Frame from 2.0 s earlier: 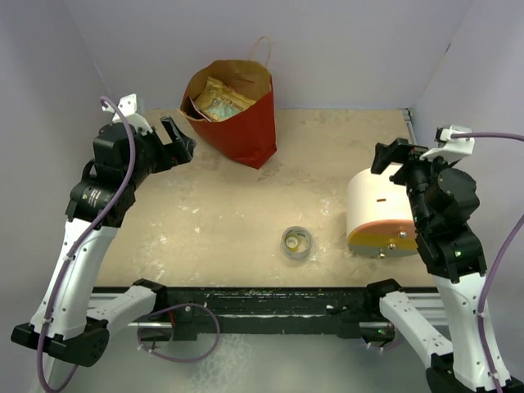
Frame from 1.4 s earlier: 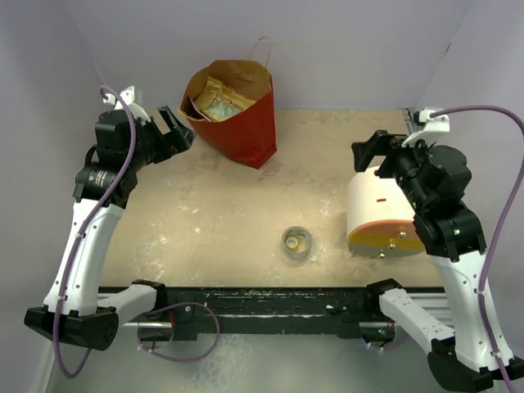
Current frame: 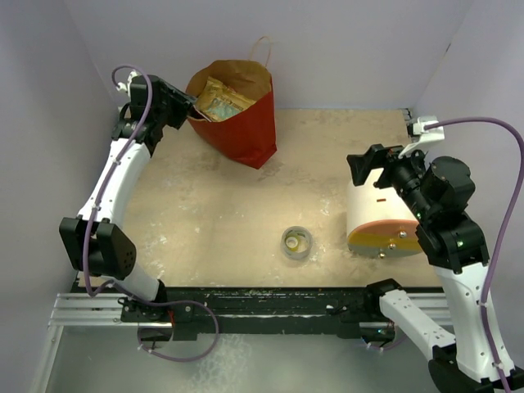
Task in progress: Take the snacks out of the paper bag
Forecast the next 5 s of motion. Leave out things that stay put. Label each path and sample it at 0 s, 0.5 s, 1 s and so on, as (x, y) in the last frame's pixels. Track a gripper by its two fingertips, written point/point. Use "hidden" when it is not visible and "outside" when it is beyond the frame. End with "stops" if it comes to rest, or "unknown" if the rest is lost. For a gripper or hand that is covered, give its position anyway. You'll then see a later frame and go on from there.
red paper bag: (234, 113) (234, 113) (216, 137) (198, 167) (188, 183) (188, 183) (190, 185) (195, 189) (199, 188) (208, 190) (213, 190)
red Doritos bag: (206, 120) (206, 120) (189, 151) (170, 187) (162, 210) (162, 210) (163, 209) (166, 207) (170, 201) (176, 194) (180, 190)
teal snack packet: hidden hidden hidden (168, 194) (158, 217) (158, 217) hidden hidden hidden hidden hidden
gold kettle chips bag: (223, 103) (221, 103) (202, 133) (185, 166) (175, 186) (176, 186) (181, 184) (187, 181) (195, 178) (205, 175) (212, 174)
robot's left gripper: (189, 110)/(195, 99) (185, 111)/(185, 111) (176, 141)/(176, 141) (156, 194)/(156, 194) (144, 229)/(144, 229) (143, 230)/(147, 227) (152, 213)/(157, 207) (134, 174)/(135, 173) (121, 151)/(135, 142) (109, 201)/(140, 185) (126, 202)/(146, 192)
robot's right gripper: (349, 154)/(383, 149) (345, 157)/(378, 148) (323, 156)/(351, 145) (266, 154)/(289, 143) (215, 125)/(239, 115) (196, 113)/(201, 111) (205, 114)/(205, 114) (227, 126)/(227, 126) (234, 139)/(234, 139) (258, 140)/(258, 140) (265, 142)/(265, 142)

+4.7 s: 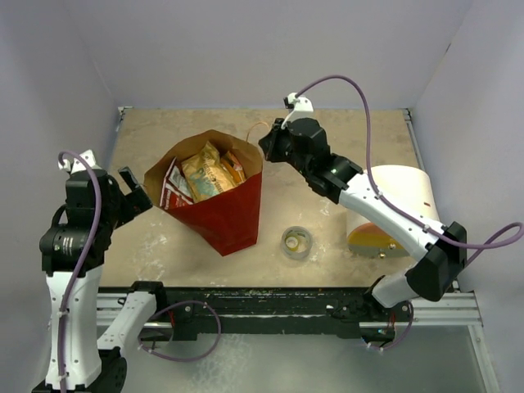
red paper bag: (211, 190) (214, 190) (214, 190) (199, 188) (177, 188) (170, 193) (179, 197) (188, 202) (167, 197) (156, 201) (167, 210)
red Doritos bag: (178, 192) (180, 190) (180, 190) (166, 180) (147, 175) (147, 179) (164, 182) (181, 184) (160, 178) (157, 187) (172, 201)
teal snack packet: hidden hidden hidden hidden (147, 171) hidden hidden (179, 176) (163, 171) (157, 176) (172, 189)
gold kettle chips bag: (209, 174) (212, 174) (212, 174) (200, 172) (179, 174) (176, 183) (189, 188) (202, 194) (184, 194) (175, 204) (188, 215)
robot's left gripper: (114, 212)/(145, 196) (123, 201)/(145, 190) (137, 188)/(137, 188) (125, 165)/(125, 165) (99, 131)/(99, 131) (134, 137)/(134, 137) (185, 154)/(185, 154) (174, 147)/(174, 147) (125, 133)/(125, 133) (142, 146)/(142, 146) (162, 174)/(162, 174)
robot's right gripper: (261, 140)/(261, 140) (266, 143)/(266, 143) (266, 143)/(266, 143) (248, 149)/(248, 149) (206, 149)/(206, 149) (212, 189)/(212, 189) (236, 208)/(237, 207) (243, 213)/(243, 213) (199, 201)/(199, 201) (195, 223)/(195, 222) (215, 233)/(230, 223)

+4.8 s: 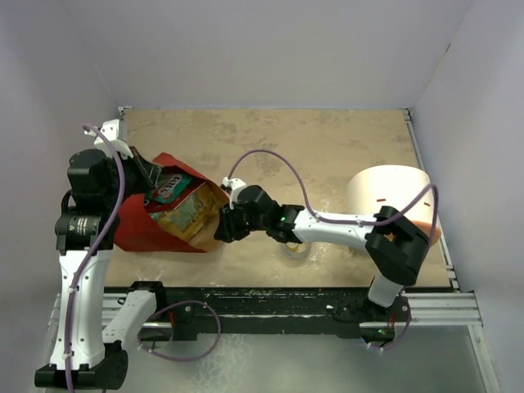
red paper bag: (166, 210) (169, 211) (170, 212) (170, 212) (169, 213) (167, 214) (165, 213) (160, 216) (159, 218) (159, 219) (157, 223)
red Doritos bag: (171, 200) (174, 203) (176, 205) (175, 205) (173, 205) (168, 203) (161, 197) (189, 197) (228, 184) (179, 186) (169, 189)
teal snack packet: (170, 188) (174, 190) (176, 192) (175, 192) (173, 192) (166, 191) (161, 182) (203, 165) (235, 155) hidden hidden
gold kettle chips bag: (187, 214) (190, 217) (191, 219) (191, 220) (190, 221) (186, 222) (183, 219) (177, 217) (176, 216) (178, 218) (175, 221)
robot's left gripper: (159, 166)/(159, 166) (163, 179)/(163, 179) (163, 178)/(163, 178) (164, 180)/(164, 180) (156, 179)/(156, 179) (150, 177)/(150, 177) (135, 167)/(135, 167) (124, 169)/(124, 169) (123, 173)/(123, 173) (131, 172)/(131, 172) (132, 173)/(132, 173)
robot's right gripper: (214, 237)/(220, 233) (233, 238)/(252, 219) (206, 215)/(212, 183) (184, 211)/(181, 190) (174, 206)/(171, 193) (172, 196)/(172, 196) (168, 179)/(168, 179) (186, 166)/(186, 166) (243, 144)/(243, 144) (200, 164)/(200, 164) (176, 162)/(176, 162)

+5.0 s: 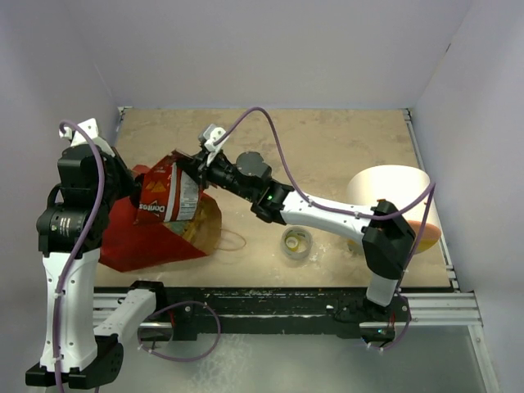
red paper bag: (156, 223) (151, 229) (151, 230) (155, 232) (160, 234) (160, 232) (160, 230) (159, 229) (166, 232) (166, 231) (160, 229)
red Doritos bag: (169, 189) (180, 181) (175, 184) (177, 178) (180, 174) (172, 174) (165, 187) (164, 212) (173, 215) (188, 214) (187, 214)
gold kettle chips bag: (175, 221) (174, 223) (174, 223) (177, 223) (180, 223) (180, 218) (183, 216) (187, 218) (193, 222) (189, 221) (181, 213)
robot's left gripper: (132, 173)/(132, 173) (132, 172)/(132, 172) (132, 173)/(132, 173) (133, 174)/(133, 174) (139, 175)/(139, 175) (143, 173)/(143, 173) (142, 168)/(142, 168) (145, 168)/(145, 168) (143, 176)/(143, 176) (134, 175)/(134, 175) (128, 175)/(128, 175)
robot's right gripper: (177, 161)/(177, 161) (183, 153)/(183, 153) (176, 156)/(176, 156) (178, 155)/(178, 155) (180, 146)/(180, 146) (173, 138)/(173, 138) (151, 162)/(151, 162) (145, 202)/(145, 202) (147, 217)/(148, 206) (179, 210)/(191, 181) (215, 207)/(228, 184)

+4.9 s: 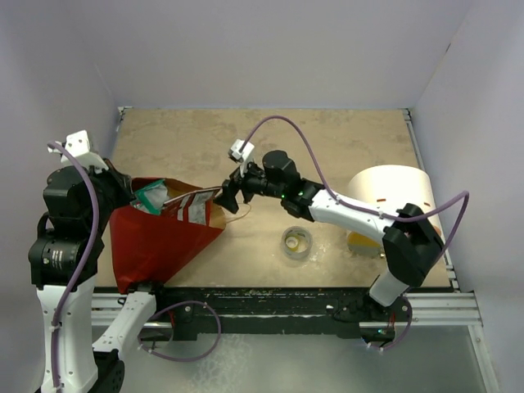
red paper bag: (160, 229) (160, 229) (160, 229) (160, 229) (160, 229) (160, 229) (161, 229) (161, 229) (162, 229) (173, 200) (176, 194)
red Doritos bag: (187, 214) (186, 215) (202, 194) (228, 162) (237, 152) (265, 139) (280, 135) (284, 134) stops
teal snack packet: (154, 200) (154, 200) (157, 201) (158, 201) (158, 201) (159, 201) (160, 201) (161, 201) (161, 201) (170, 172) (178, 178)
gold kettle chips bag: (181, 213) (181, 213) (181, 212) (181, 211) (181, 210) (182, 210) (183, 210) (183, 210) (184, 210) (198, 187) (196, 186)
robot's left gripper: (128, 175)/(128, 175) (129, 175)/(129, 175) (128, 175)/(128, 175) (127, 175)/(127, 175) (128, 175)/(128, 175) (130, 175)/(130, 175) (131, 175)/(131, 175) (132, 175)/(132, 175) (131, 175)/(131, 175) (142, 126)/(142, 126) (142, 127)/(142, 127)
robot's right gripper: (213, 201)/(227, 178) (205, 203)/(206, 189) (203, 178)/(203, 178) (245, 114)/(245, 114) (252, 138)/(252, 138) (277, 114)/(281, 115) (291, 121)/(314, 123) (226, 197)/(246, 190) (232, 214)/(241, 211) (228, 192)/(228, 192) (209, 218)/(209, 218)

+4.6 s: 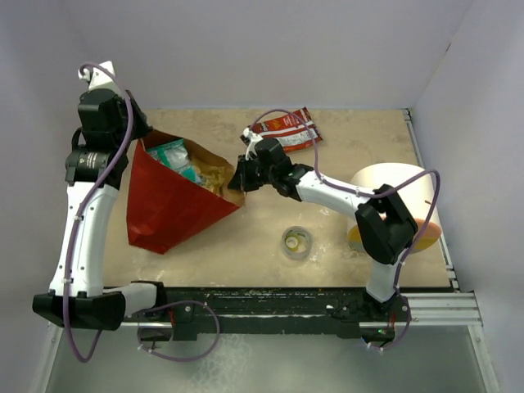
red paper bag: (177, 191) (175, 195) (174, 199) (173, 203) (173, 203) (173, 203) (171, 201) (170, 198) (166, 198) (161, 201) (160, 202)
teal snack packet: (174, 162) (179, 183) (184, 204) (190, 226) (192, 227) (194, 228) (195, 223) (196, 217) (197, 211) (199, 208) (196, 207)
gold kettle chips bag: (203, 180) (194, 188) (185, 196) (176, 205) (176, 205) (176, 204) (176, 202) (176, 199) stops
robot's left gripper: (143, 114)/(143, 114) (143, 145)/(143, 145) (146, 157)/(146, 157) (157, 157)/(157, 157) (156, 159)/(156, 159) (158, 160)/(158, 160) (159, 160)/(159, 160) (158, 160)/(158, 160) stops
robot's right gripper: (228, 187)/(228, 187) (202, 228)/(202, 228) (209, 234)/(219, 230) (204, 235)/(220, 220) (199, 229)/(195, 200) (201, 236)/(186, 211) (201, 230)/(188, 204) (200, 227)/(189, 200) (206, 220)/(195, 195) (212, 229)/(204, 203) (205, 224)/(193, 200)

